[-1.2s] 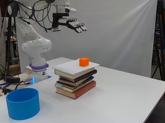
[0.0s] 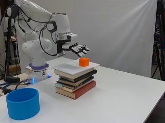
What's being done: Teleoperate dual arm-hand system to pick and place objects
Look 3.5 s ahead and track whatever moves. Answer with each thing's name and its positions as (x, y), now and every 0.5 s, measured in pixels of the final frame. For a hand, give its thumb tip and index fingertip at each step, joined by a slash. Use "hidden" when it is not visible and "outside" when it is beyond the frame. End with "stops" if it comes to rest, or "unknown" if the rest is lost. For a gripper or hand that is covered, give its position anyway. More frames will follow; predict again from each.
orange cube: (84, 62) (70, 54) (57, 46) (44, 43) (34, 58) (24, 74) (23, 102) (21, 104)
five-fingered robot hand: (85, 50)/(89, 50) (71, 44)/(73, 45) (57, 39)/(58, 39) (44, 38)/(43, 38) (36, 53)/(32, 55) (28, 69)/(21, 72) (45, 50)/(30, 51) (65, 35)/(62, 32)

